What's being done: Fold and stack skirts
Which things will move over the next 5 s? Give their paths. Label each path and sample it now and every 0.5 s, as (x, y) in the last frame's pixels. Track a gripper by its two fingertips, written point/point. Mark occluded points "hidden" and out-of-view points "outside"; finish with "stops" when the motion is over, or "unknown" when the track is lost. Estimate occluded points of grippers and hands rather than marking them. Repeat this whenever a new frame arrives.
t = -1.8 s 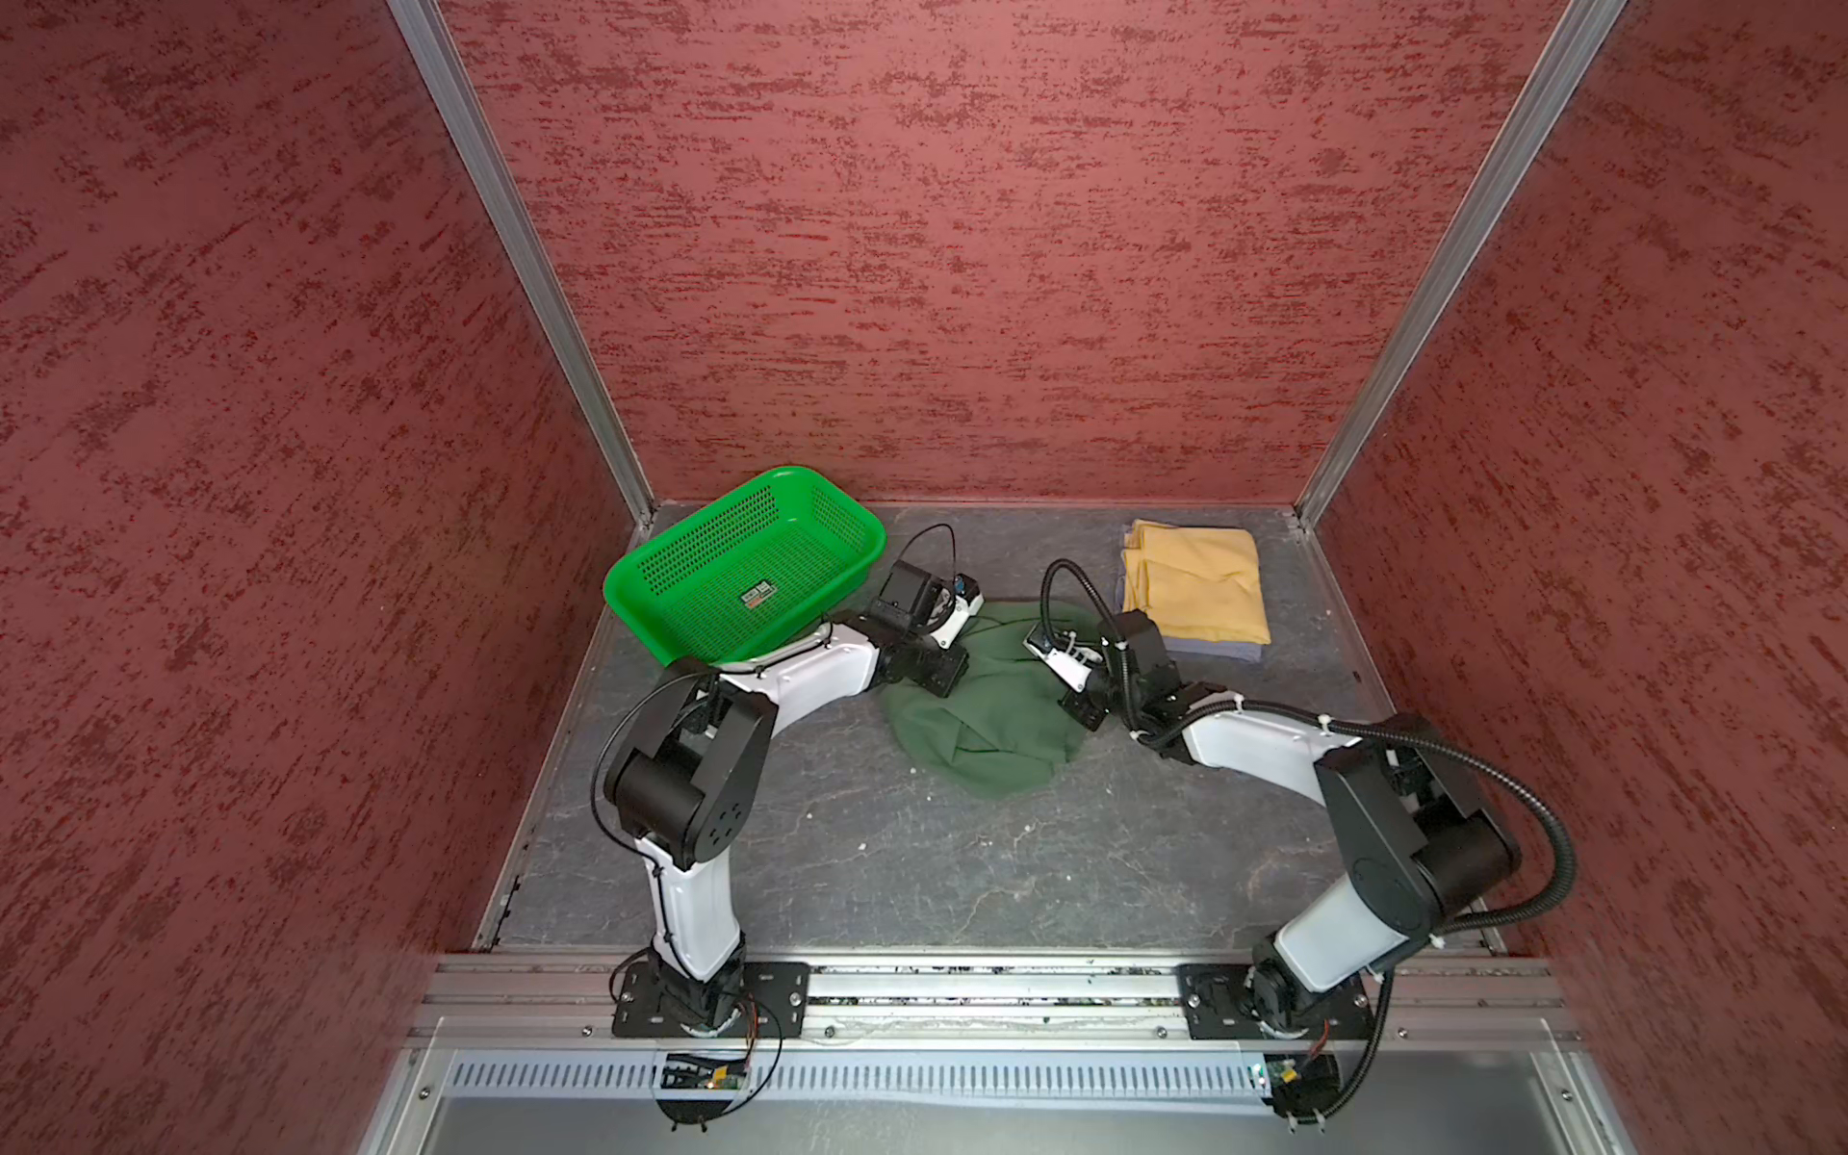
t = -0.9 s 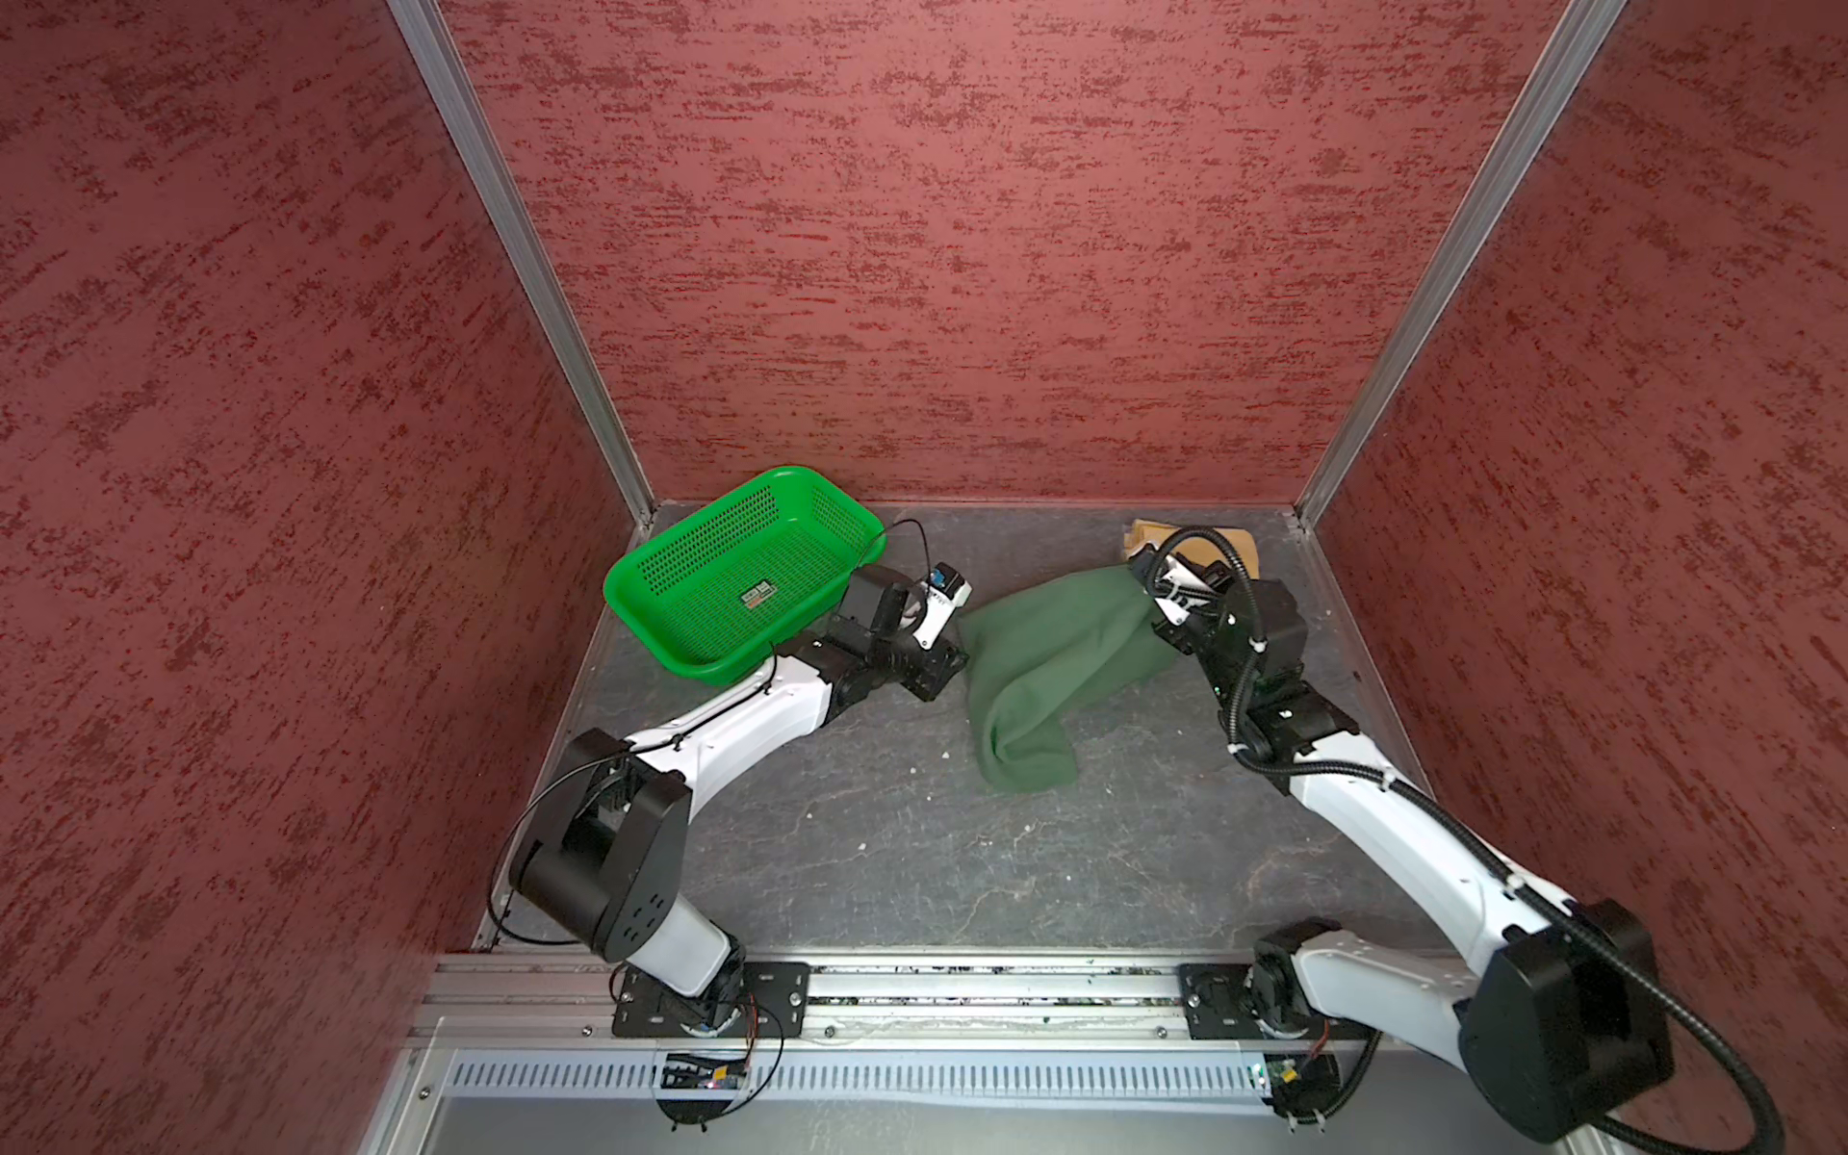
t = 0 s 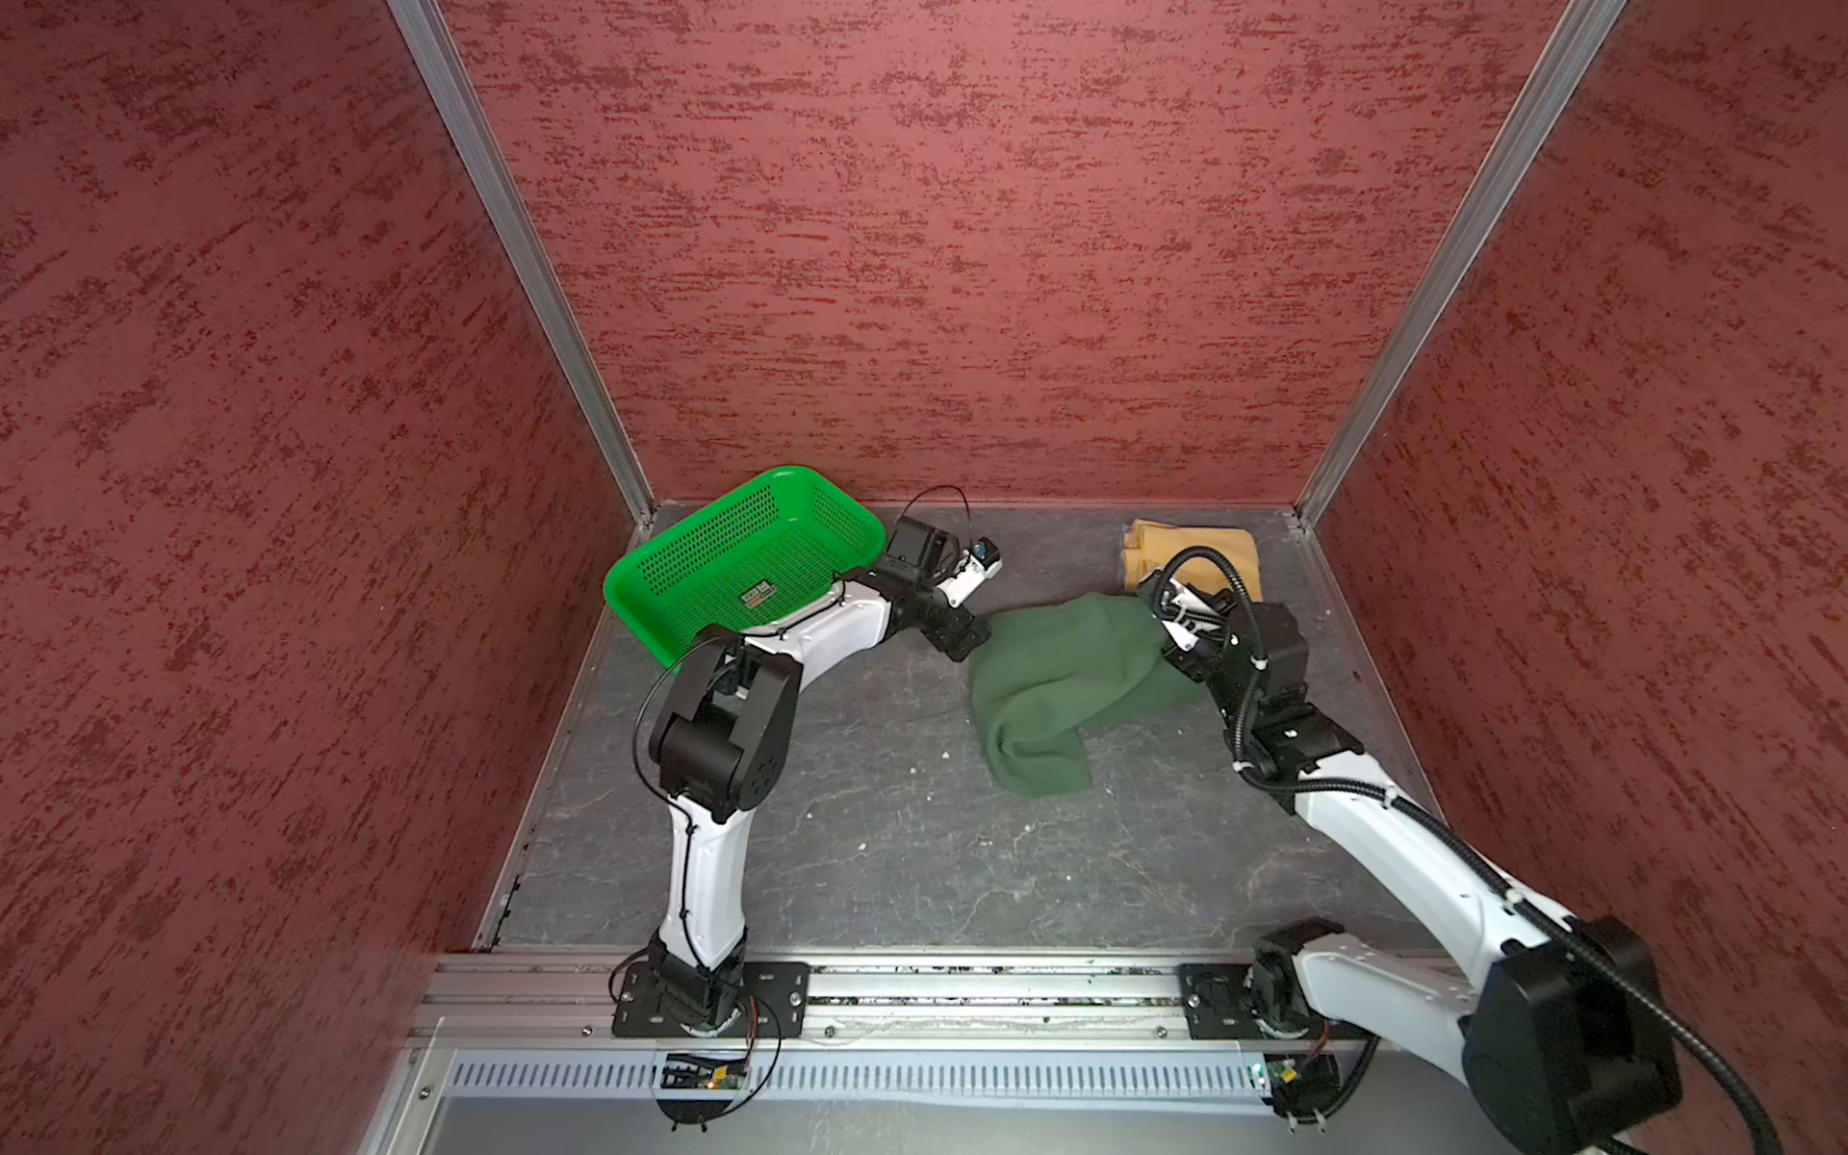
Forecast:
dark green skirt: (1071, 679) (1071, 679) (1071, 679) (1071, 679) (1071, 679) (1071, 679) (1069, 679) (1061, 677) (1044, 655) (1018, 642) (1002, 640)
robot's left gripper: (948, 596)/(986, 637) (969, 611)/(994, 645) (990, 613)/(1002, 630) (994, 628)/(995, 629) (981, 612)/(1003, 644) (1003, 611)/(1021, 643) (1034, 601)/(1042, 618) (1020, 629)/(1021, 630) (968, 563)/(969, 564) (936, 547)/(937, 548) (917, 529)/(918, 530)
robot's right gripper: (1189, 591)/(1190, 590) (1188, 591)/(1189, 590) (1185, 591)/(1187, 590) (1185, 591)/(1187, 590) (1184, 592)/(1186, 590) (1181, 593)/(1183, 591) (1177, 593)/(1178, 592) (1171, 595)/(1172, 594) (1162, 570)/(1164, 568) (1157, 566)/(1159, 565) (1167, 544)/(1169, 543)

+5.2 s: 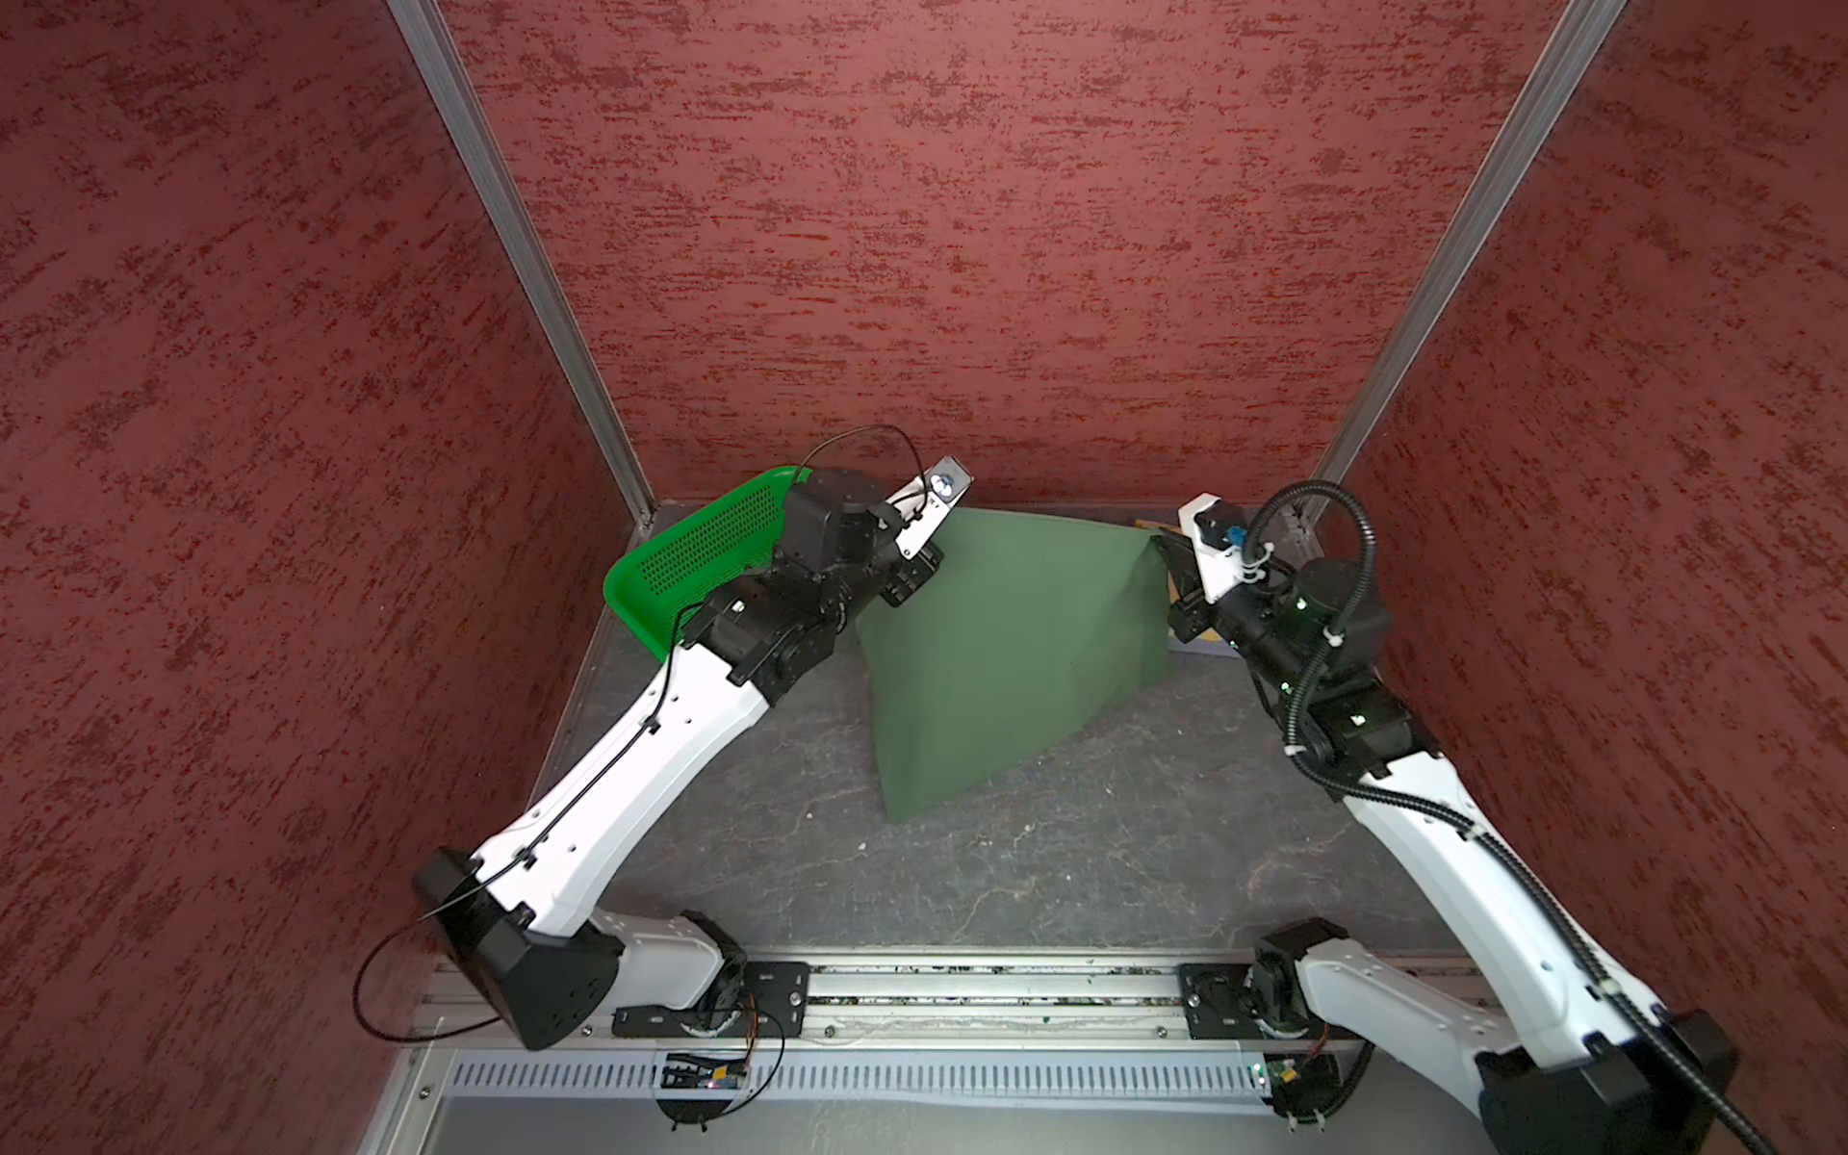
dark green skirt: (1005, 635) (988, 557) (1045, 589) (1004, 658) (983, 695) (984, 690) (993, 684) (1003, 676) (1005, 661) (997, 649) (988, 644)
robot's left gripper: (917, 510)/(918, 511) (940, 416)/(941, 417) (950, 530)/(951, 531) (885, 655)/(886, 655) (889, 645)/(890, 646) (924, 584)/(925, 585) (955, 584)/(955, 585) (962, 587)/(963, 588) (948, 574)/(977, 600) (1025, 625)/(1050, 680) (1097, 728)/(1100, 785)
robot's right gripper: (1160, 535)/(1162, 533) (1148, 500)/(1150, 499) (1164, 570)/(1166, 569) (1083, 705)/(1084, 705) (1069, 740)/(1071, 740) (1082, 696)/(1084, 696) (1098, 692)/(1100, 692) (1108, 679)/(1109, 679) (1108, 653)/(1118, 653) (1117, 631)/(1150, 634) (1127, 669)/(1158, 675)

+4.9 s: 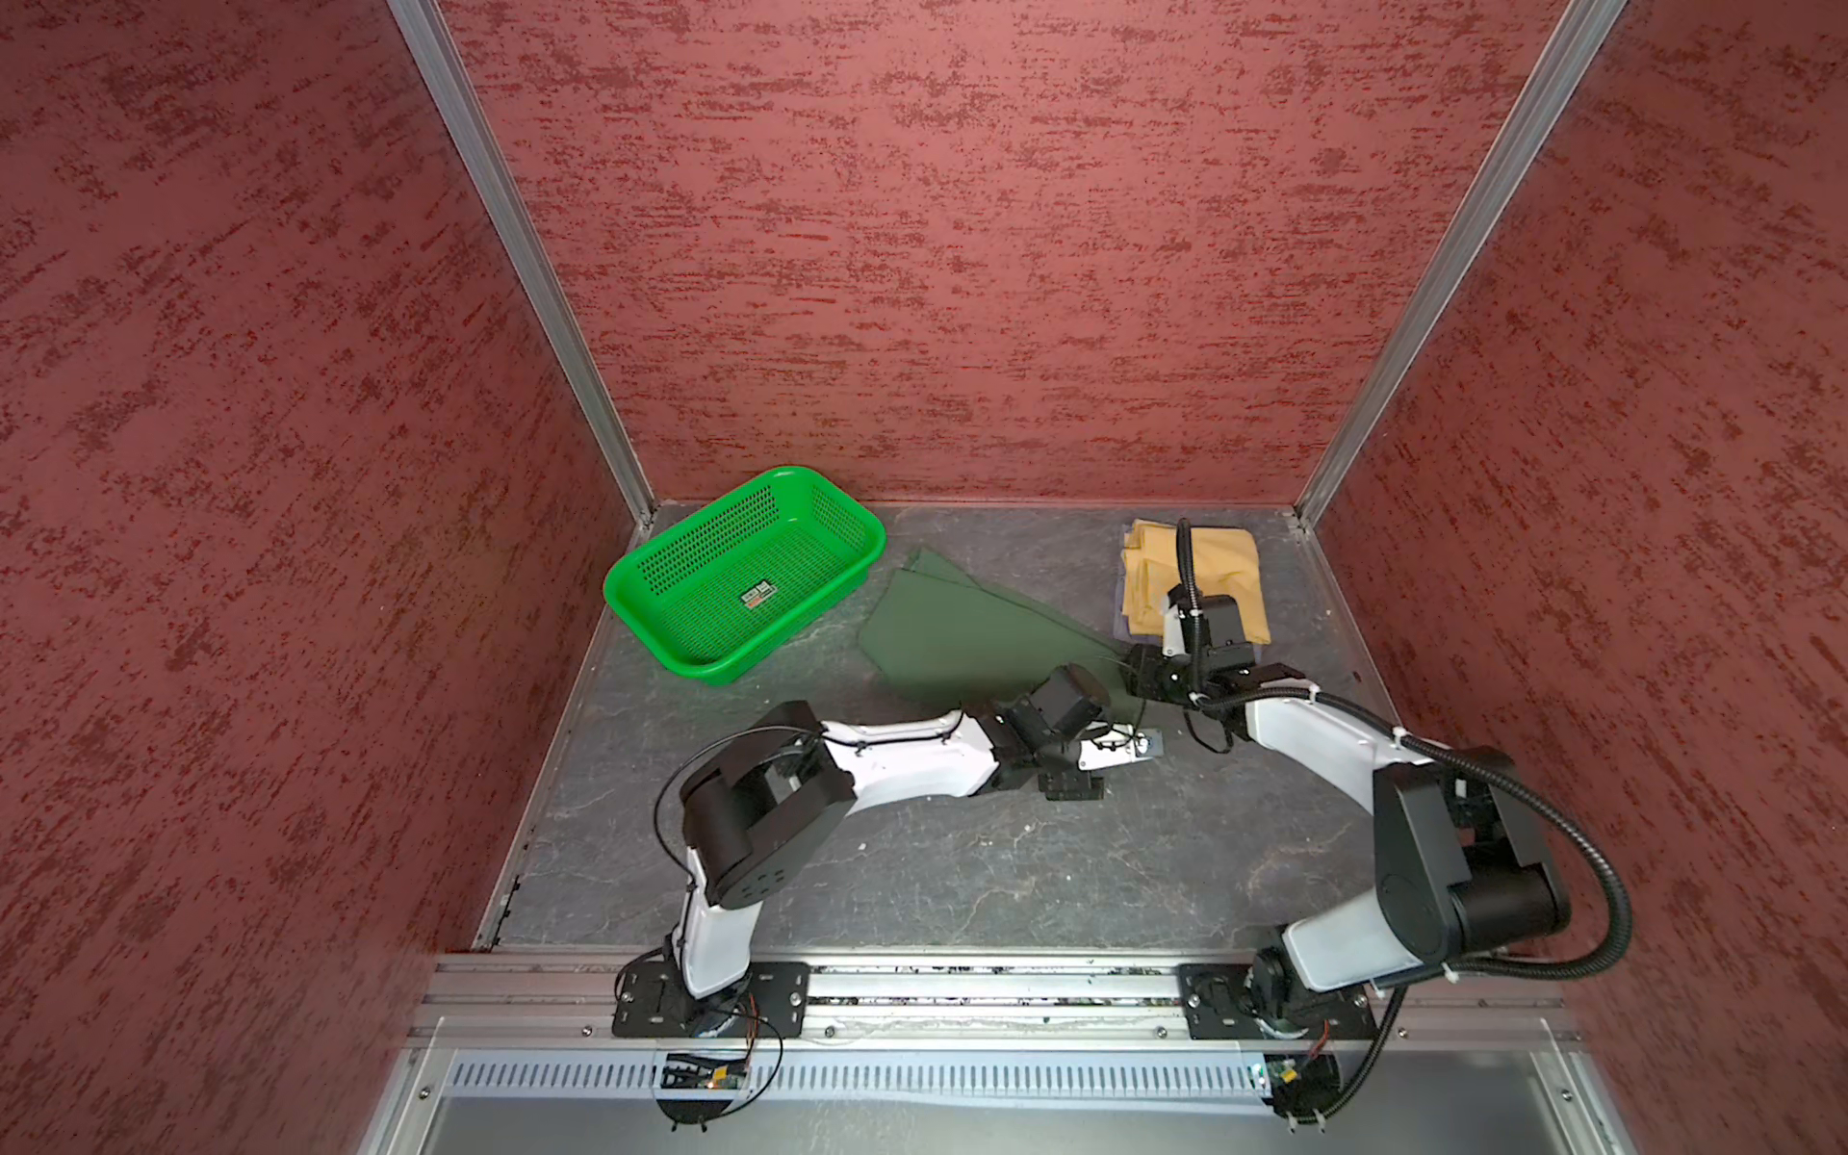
dark green skirt: (988, 644) (988, 644) (992, 645) (997, 646) (1002, 650) (1018, 664) (1034, 676) (1041, 679) stops
robot's left gripper: (1092, 713)/(1098, 774) (1102, 731)/(1104, 766) (1098, 730)/(1099, 737) (1101, 744)/(1102, 747) (1112, 740)/(1112, 743) (1118, 734)/(1121, 747) (979, 634)/(1010, 656) (881, 679)/(920, 682) (917, 679)/(923, 679) (958, 624)/(960, 624) (995, 641)/(998, 643)
robot's right gripper: (1123, 665)/(1155, 671) (1148, 671)/(1175, 680) (1142, 685)/(1168, 696) (1130, 692)/(1153, 709) (1123, 710)/(1147, 732) (1131, 714)/(1133, 716) (1157, 702)/(1158, 703) stops

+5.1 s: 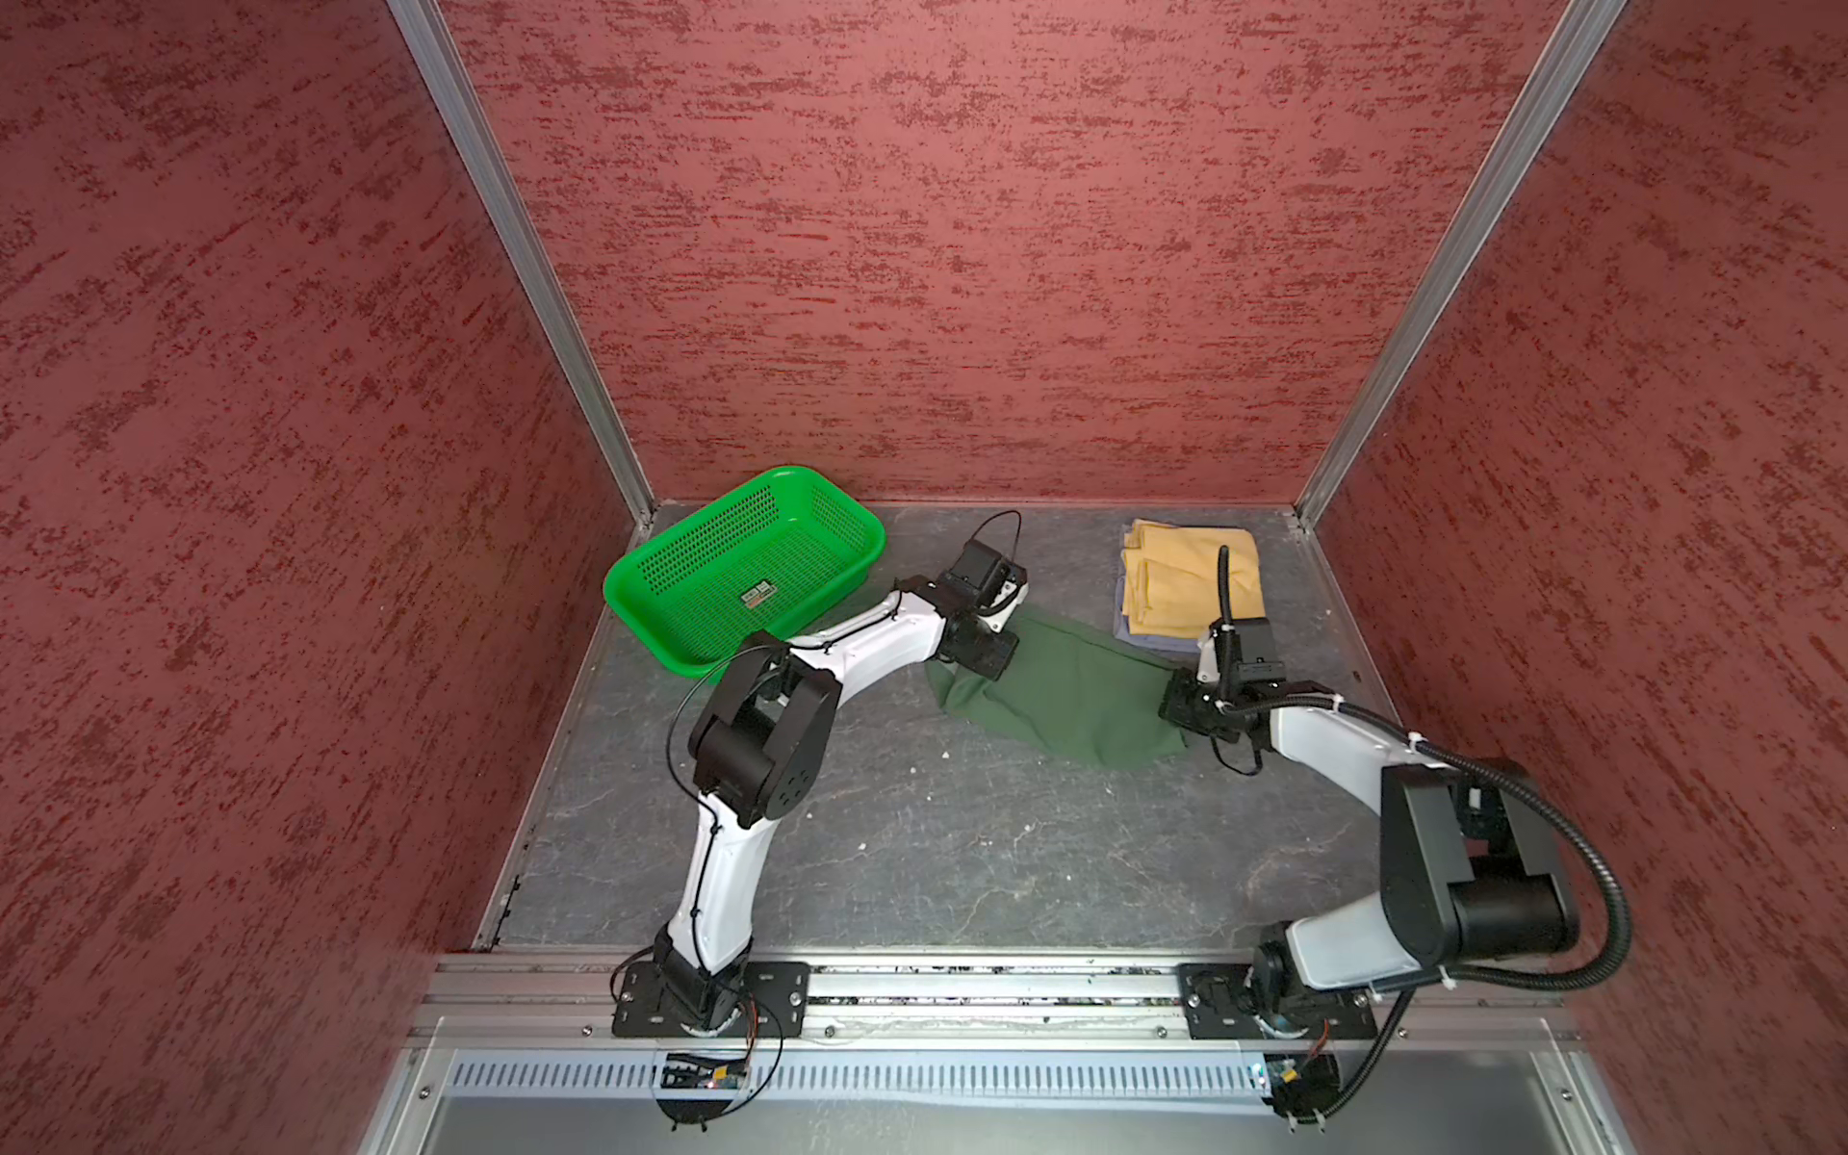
robot's left gripper: (995, 655)/(997, 656) (1034, 662)/(1063, 691) (1003, 650)/(1041, 687) (912, 630)/(949, 647) (882, 676)/(913, 680) (936, 687)/(949, 692) (958, 677)/(975, 688) (940, 671)/(960, 683) (909, 677)/(925, 684) (914, 682)/(929, 686) (918, 664)/(942, 670)

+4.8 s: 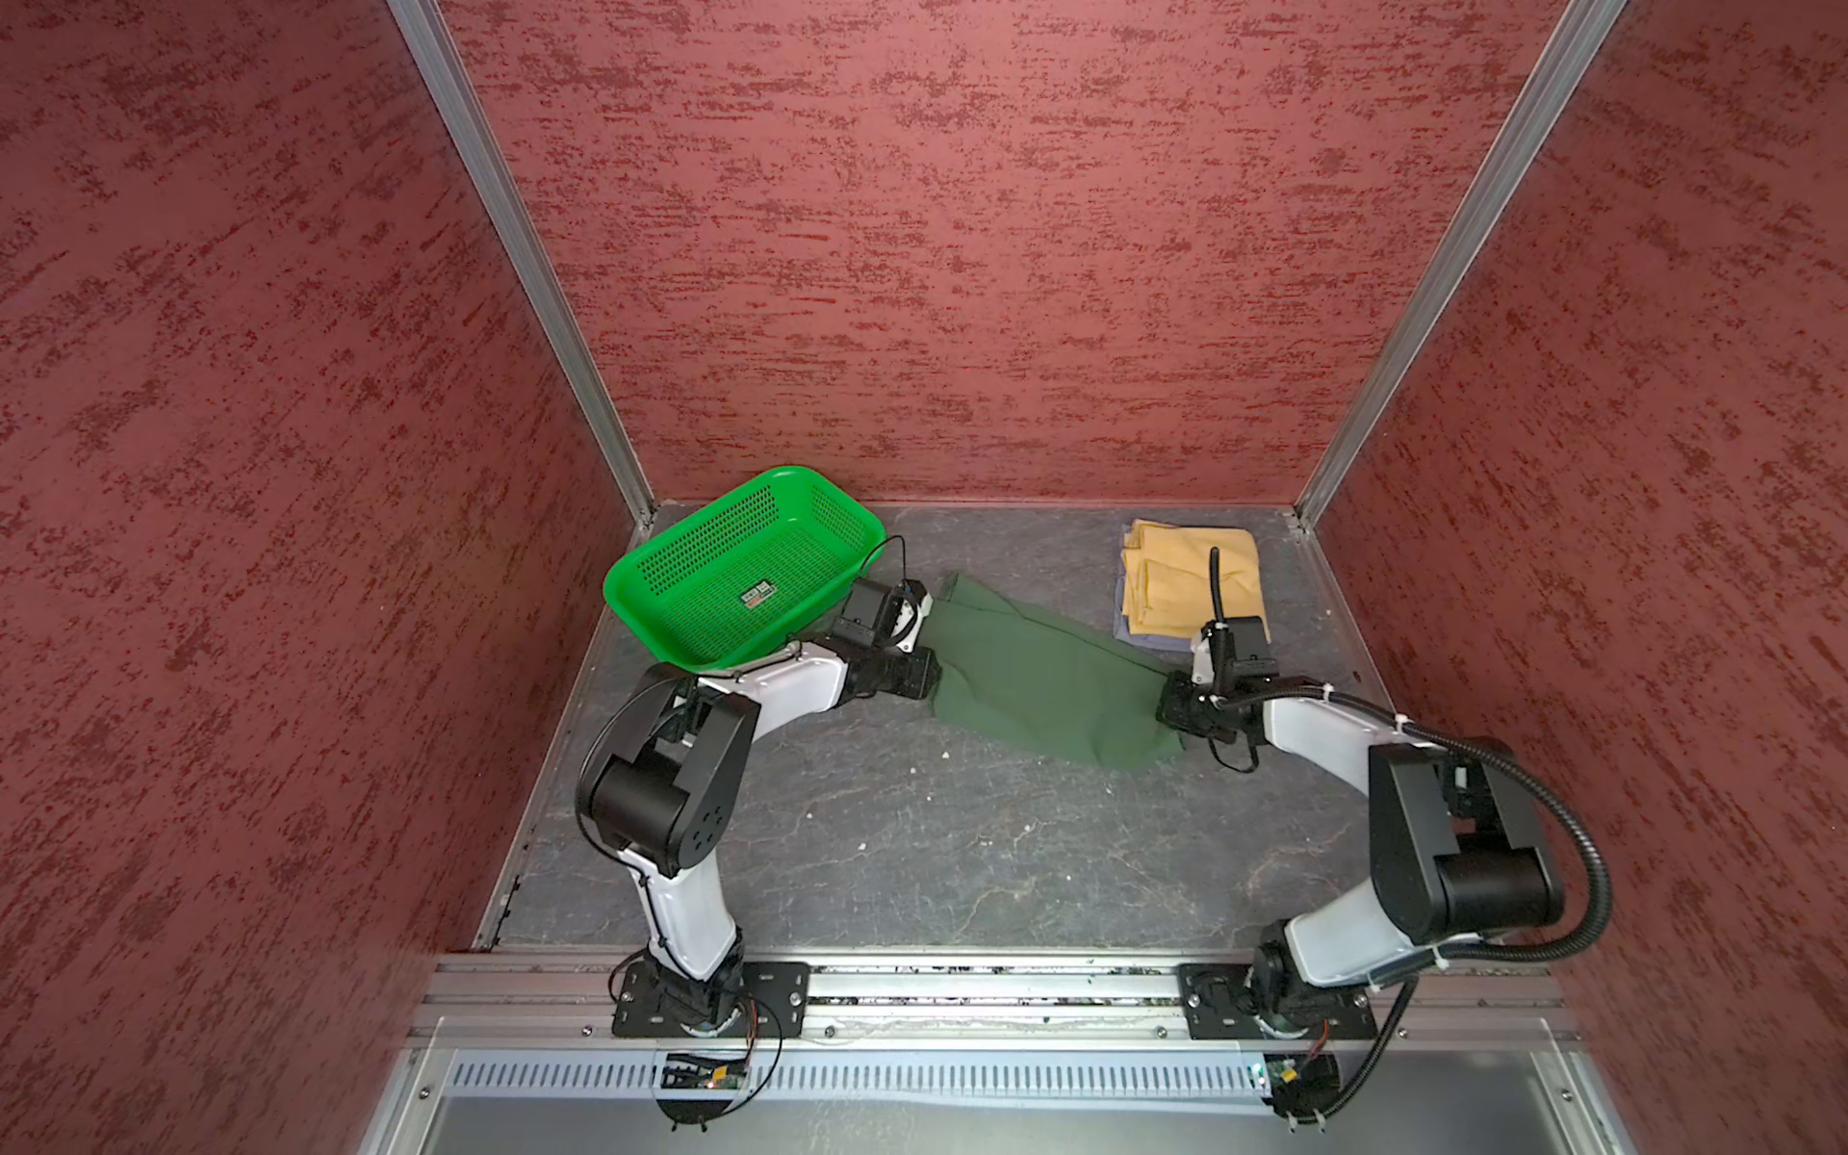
dark green skirt: (1045, 679) (1048, 679) (1047, 677) (1042, 674) (1038, 679) (1037, 686) (1049, 694) (1075, 675) (1096, 658) stops
robot's left gripper: (916, 669)/(939, 675) (933, 663)/(949, 666) (944, 642)/(946, 642) (915, 650)/(921, 654) (885, 695)/(920, 715) (946, 648)/(978, 660) (939, 694)/(965, 701) (964, 651)/(985, 657) (954, 632)/(975, 638) (1056, 669)/(1079, 690) (1098, 689)/(1119, 703)
robot's right gripper: (1164, 708)/(1166, 709) (1164, 708)/(1166, 709) (1164, 706)/(1166, 706) (1165, 706)/(1167, 707) (1165, 707)/(1167, 707) (1170, 712)/(1172, 713) (1170, 739)/(1172, 739) (1178, 669)/(1179, 669) (1182, 592)/(1183, 592) (1190, 613)/(1192, 613) (1203, 654)/(1205, 655)

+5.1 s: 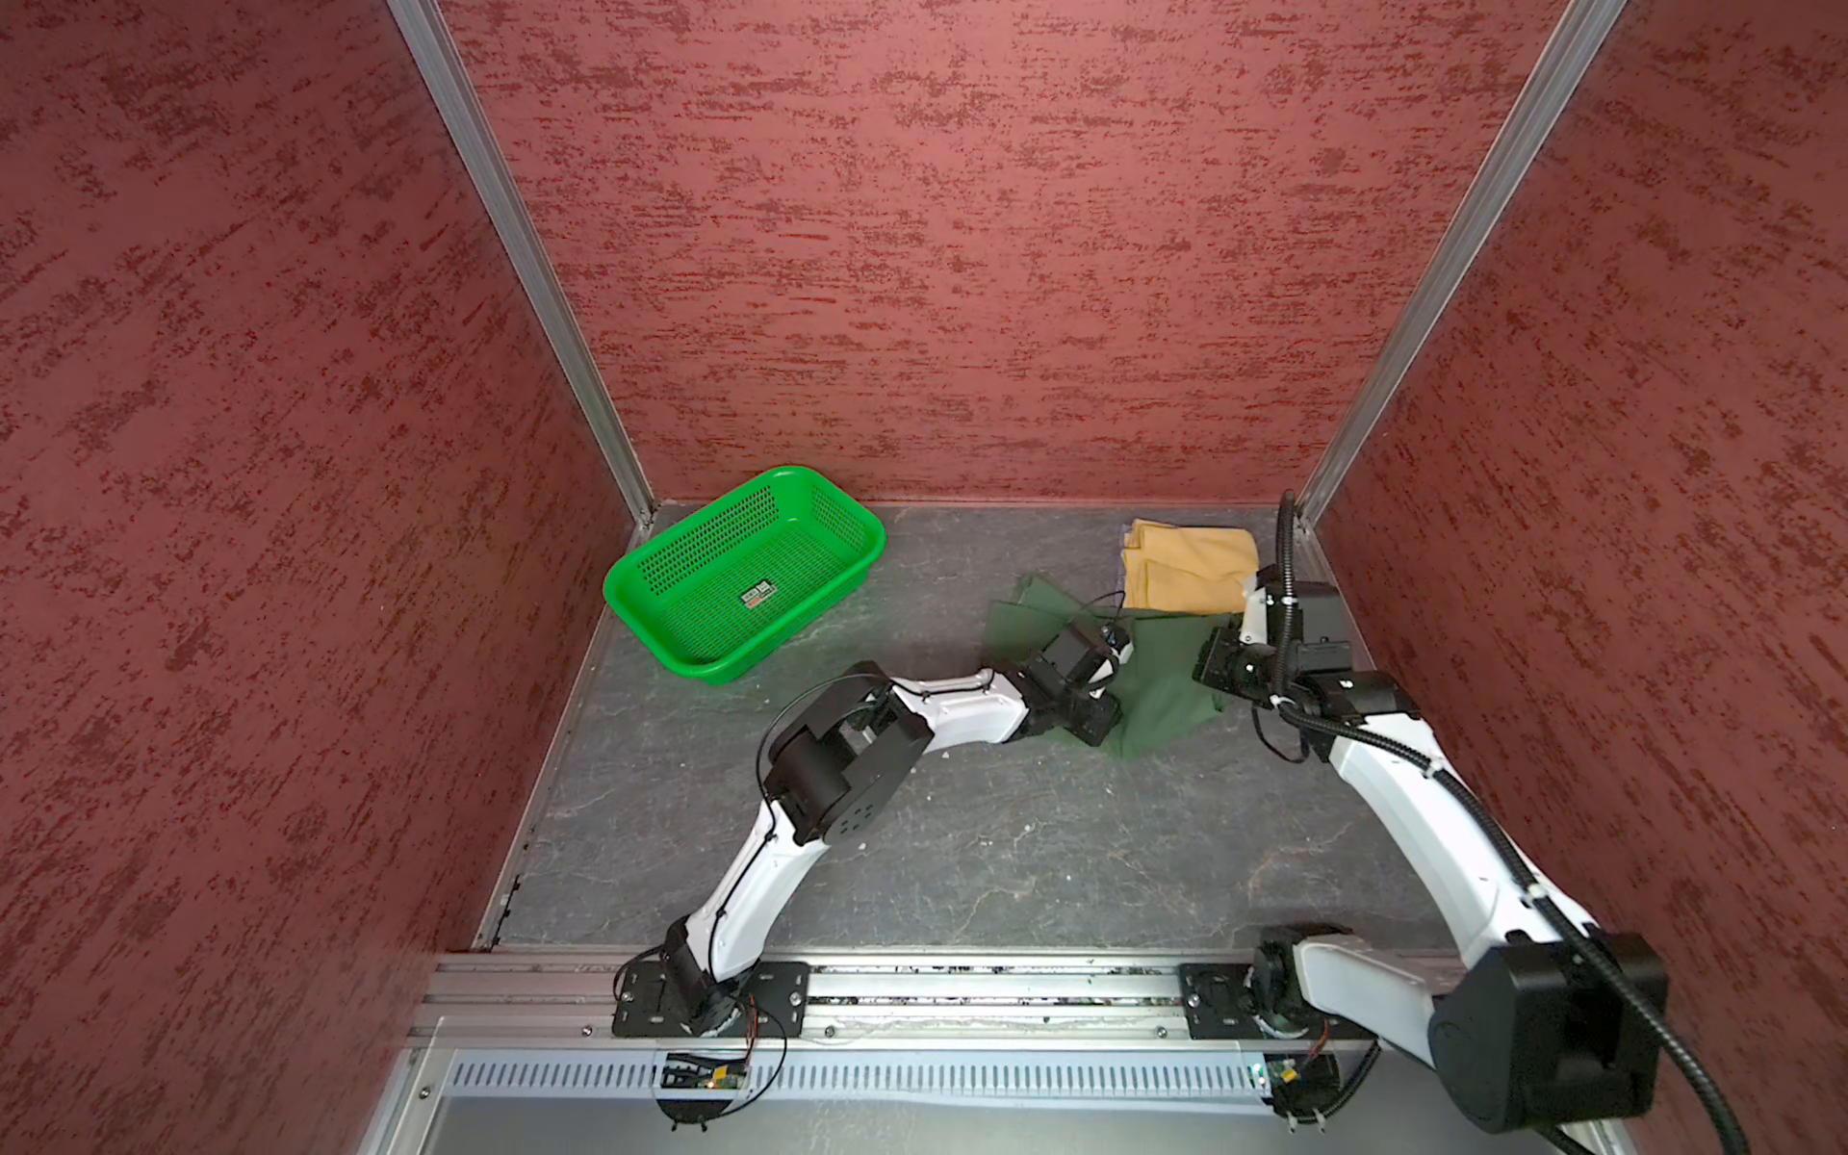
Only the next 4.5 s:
dark green skirt: (1109, 667) (1089, 696) (1048, 696) (1037, 696) (1026, 696) stops
robot's left gripper: (1099, 703)/(1121, 716) (1097, 733)/(1117, 746) (959, 681)/(980, 683) (944, 715)/(963, 715) (952, 707)/(971, 708) (939, 714)/(959, 715) (908, 685)/(934, 688) (952, 660)/(978, 667) (1009, 661)/(1030, 666) (989, 668)/(1008, 670)
robot's right gripper: (1204, 652)/(1205, 653) (1164, 642)/(1166, 643) (1126, 631)/(1128, 631) (1093, 635)/(1095, 635) (1004, 677)/(1006, 677) (973, 700)/(983, 699) (954, 700)/(987, 698) (1013, 629)/(1046, 631) (1047, 715)/(1061, 717) (1054, 733)/(1069, 736)

